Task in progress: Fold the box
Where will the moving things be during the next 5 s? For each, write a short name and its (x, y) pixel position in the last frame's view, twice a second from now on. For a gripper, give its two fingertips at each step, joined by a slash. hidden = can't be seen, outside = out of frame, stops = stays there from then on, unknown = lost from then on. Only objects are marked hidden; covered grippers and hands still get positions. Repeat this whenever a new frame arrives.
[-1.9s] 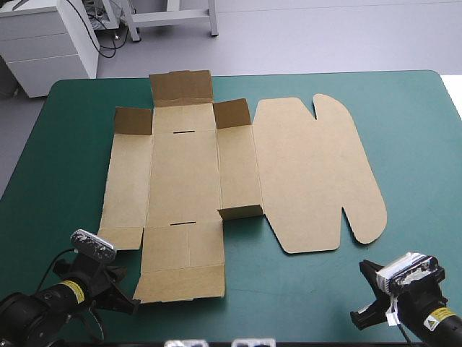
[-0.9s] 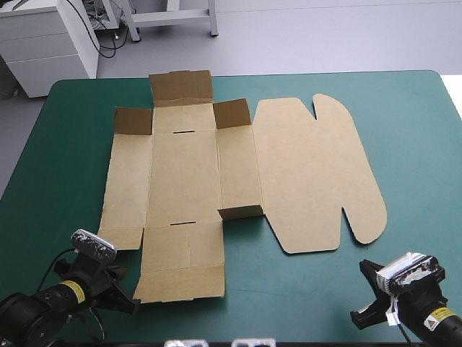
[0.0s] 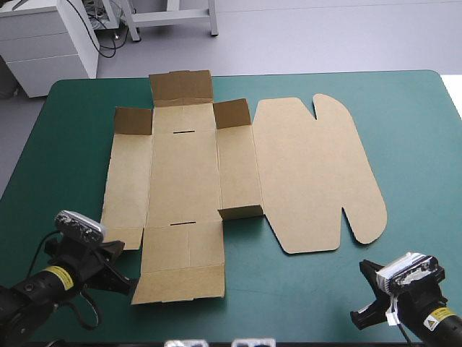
left gripper: (123, 246)/(136, 285) (106, 217)/(115, 244) (89, 188)/(95, 203) (72, 161)/(76, 165) (77, 165)/(76, 176) (96, 184)/(87, 194) (119, 202)/(103, 208) (130, 200)/(118, 207) (133, 199)/(128, 203) (136, 189)/(132, 192) (139, 178)/(135, 181)

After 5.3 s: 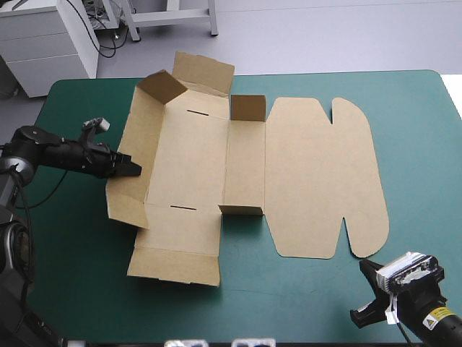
brown cardboard box: (240, 173) (246, 187) (252, 201) (257, 192) (262, 178) (259, 165) (249, 153) (246, 152) (245, 155) (244, 158) (244, 161)
left gripper: (142, 171)/(137, 173) (164, 145)/(160, 146) (186, 118)/(183, 119) (196, 89)/(196, 117) (205, 59)/(208, 119) (204, 44)/(209, 119) (198, 42)/(201, 115) (190, 44)/(200, 117) (189, 50)/(199, 123) (191, 57)/(200, 128) (193, 63)/(201, 133)
right gripper: (352, 316)/(362, 262) (352, 316)/(362, 262) (352, 316)/(362, 262) (352, 316)/(362, 262) (352, 316)/(362, 262) (352, 316)/(362, 262) (352, 316)/(362, 262) (352, 312)/(362, 259) (353, 289)/(365, 236) (355, 258)/(369, 206) (353, 215)/(369, 166)

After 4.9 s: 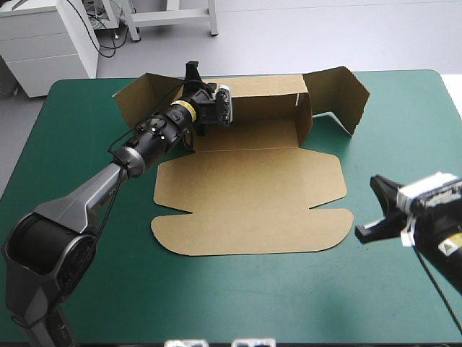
right gripper: (357, 232)/(373, 180) (331, 109)/(348, 78) (315, 69)/(335, 57) (302, 88)/(322, 76) (302, 101)/(320, 87) (309, 110)/(328, 93) (322, 125)/(342, 101) (327, 102)/(349, 79) (316, 70)/(340, 53) (310, 65)/(333, 51) (308, 68)/(329, 57)

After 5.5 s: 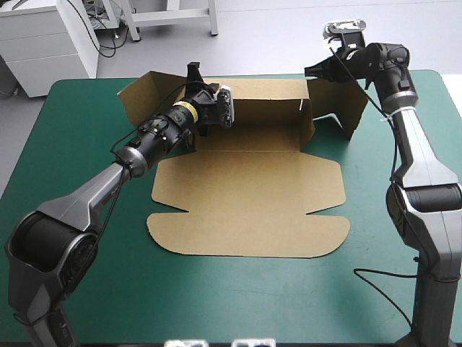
brown cardboard box: (245, 163) (245, 163) (245, 163) (245, 163) (245, 162) (246, 170) (246, 189) (245, 206) (246, 204) stops
left gripper: (195, 64)/(204, 134) (196, 63)/(204, 133) (196, 64)/(204, 133) (195, 64)/(204, 133) (193, 63)/(203, 134) (185, 64)/(196, 143) (180, 69)/(188, 156) (182, 76)/(185, 166) (197, 81)/(190, 164) (204, 84)/(187, 165) (205, 88)/(185, 169)
right gripper: (305, 72)/(325, 64) (315, 78)/(333, 70) (314, 74)/(336, 63) (329, 60)/(349, 47) (338, 119)/(352, 103) (338, 140)/(353, 122) (338, 138)/(353, 119) (338, 137)/(353, 119) (338, 137)/(353, 119) (335, 131)/(351, 113) (325, 107)/(344, 93)

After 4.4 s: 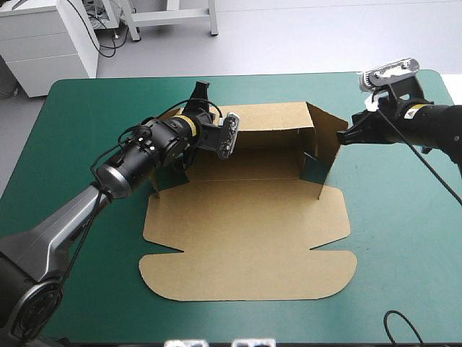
left gripper: (204, 83)/(188, 163) (204, 87)/(185, 167) (205, 90)/(183, 171) (203, 89)/(183, 171) (202, 89)/(182, 172) (202, 90)/(180, 173) (202, 90)/(181, 173) stops
right gripper: (338, 137)/(353, 119) (328, 114)/(346, 98) (318, 95)/(338, 84) (308, 99)/(326, 94) (309, 104)/(321, 103) (311, 109)/(319, 112) (312, 119)/(319, 124) (313, 130)/(320, 138) (318, 143)/(327, 152) (314, 160)/(320, 168) (314, 142)/(317, 140)

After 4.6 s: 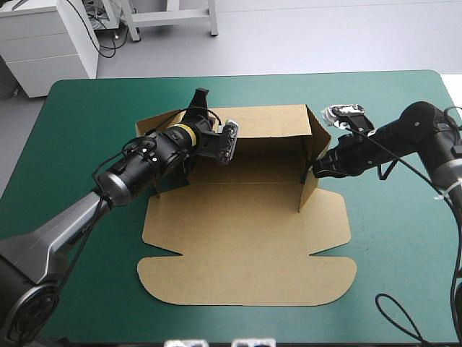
brown cardboard box: (242, 207) (242, 207) (242, 207) (242, 207) (242, 207) (241, 207) (241, 209) (241, 211) (241, 213) (246, 221) (259, 235)
left gripper: (204, 90)/(184, 173) (203, 90)/(184, 173) (203, 90)/(184, 173) (203, 90)/(184, 173) (203, 90)/(184, 173) (203, 90)/(184, 173) (204, 91)/(184, 174) (205, 94)/(185, 176) (207, 96)/(186, 179) (205, 105)/(187, 190) (208, 120)/(193, 215)
right gripper: (311, 166)/(316, 173) (315, 133)/(317, 126) (317, 107)/(318, 91) (315, 113)/(319, 110) (315, 121)/(321, 126) (313, 147)/(318, 143) (306, 172)/(309, 155) (298, 174)/(301, 153) (291, 175)/(294, 151) (287, 175)/(291, 150) (285, 173)/(289, 150)

